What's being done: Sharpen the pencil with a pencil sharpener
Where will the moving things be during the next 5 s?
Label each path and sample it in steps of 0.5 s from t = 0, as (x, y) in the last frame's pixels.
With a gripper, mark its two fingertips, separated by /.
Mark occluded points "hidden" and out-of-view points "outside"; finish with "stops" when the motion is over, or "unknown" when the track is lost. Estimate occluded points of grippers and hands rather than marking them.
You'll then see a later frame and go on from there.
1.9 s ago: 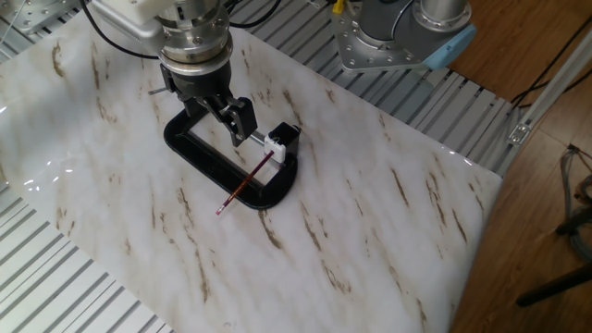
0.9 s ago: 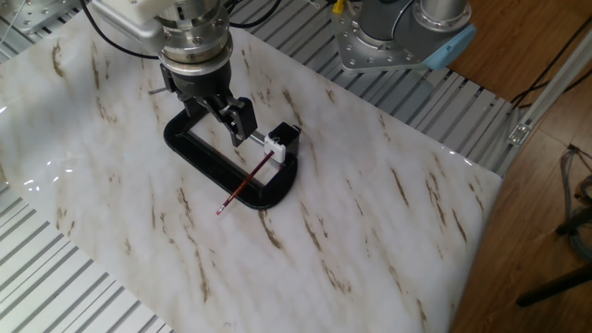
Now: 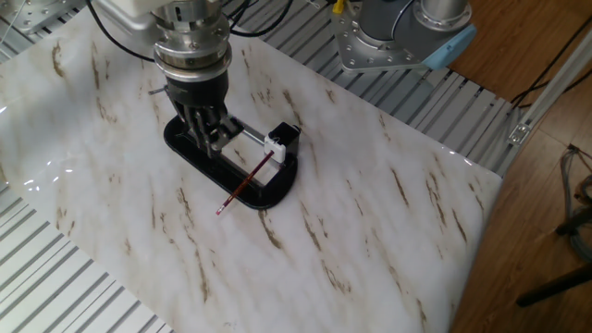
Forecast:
gripper: (213, 150)/(213, 150) (214, 153)/(213, 153) (221, 151)/(221, 150) (224, 148)/(223, 147) (220, 149)/(220, 149) (214, 151)/(214, 150) (218, 148)/(217, 148) (218, 148)/(218, 148) (222, 143)/(222, 142) (228, 143)/(228, 143) (233, 135)/(233, 135)

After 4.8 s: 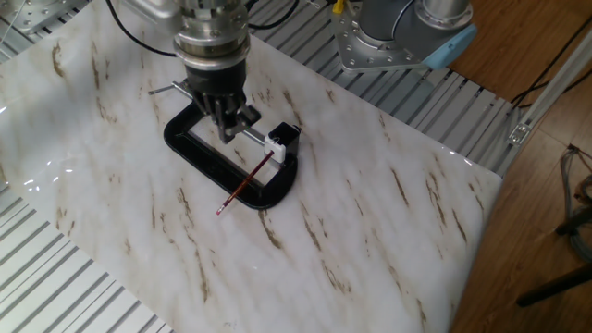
gripper: (230, 139)/(229, 139) (262, 116)/(262, 116) (284, 111)/(284, 111) (286, 107)/(285, 106) (297, 107)/(297, 106) (303, 113)/(301, 112) (307, 117)/(301, 114) (303, 120)/(303, 119) (298, 121)/(297, 121) (303, 115)/(302, 114) (314, 113)/(305, 108)

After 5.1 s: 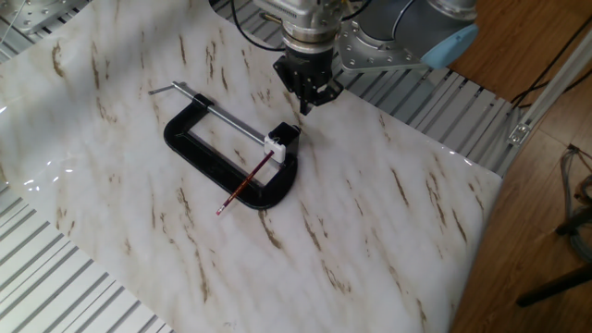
gripper: (314, 113)/(305, 108) (319, 115)/(305, 109) (319, 117)/(303, 110) (312, 121)/(297, 114) (309, 129)/(295, 122) (308, 136)/(292, 128) (312, 128)/(296, 120) (314, 124)/(299, 116) (314, 124)/(299, 116) (314, 127)/(299, 120) (313, 132)/(298, 124)

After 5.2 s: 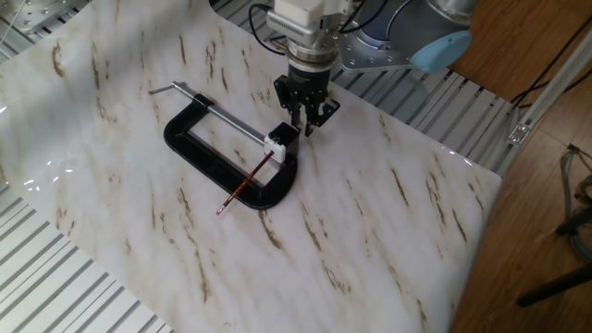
black pencil sharpener crank handle: (297, 130) (297, 130) (301, 131) (300, 130) (298, 128) (296, 127) (293, 123) (291, 121) stops
gripper: (313, 134)/(298, 127) (312, 136)/(299, 130) (308, 136)/(302, 133) (305, 136)/(302, 134) (301, 134)/(301, 134) (298, 131)/(298, 131) (295, 127)/(294, 127) (292, 124)/(292, 124) (300, 129)/(292, 125) stops

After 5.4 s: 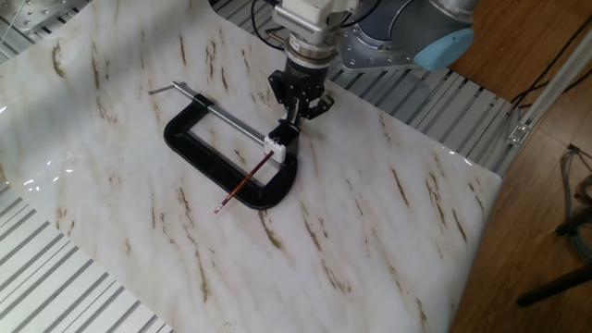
black pencil sharpener crank handle: (288, 117) (288, 116) (289, 115) (290, 115) (293, 118) (296, 125) (297, 130) stops
gripper: (300, 128)/(291, 123) (300, 125)/(291, 120) (303, 123)/(293, 118) (304, 121)/(295, 115) (309, 121)/(301, 115) (314, 122)/(306, 116) (311, 121)/(299, 113) (309, 124)/(297, 117) (308, 129)/(295, 122) (306, 133)/(293, 126) (309, 129)/(295, 121)

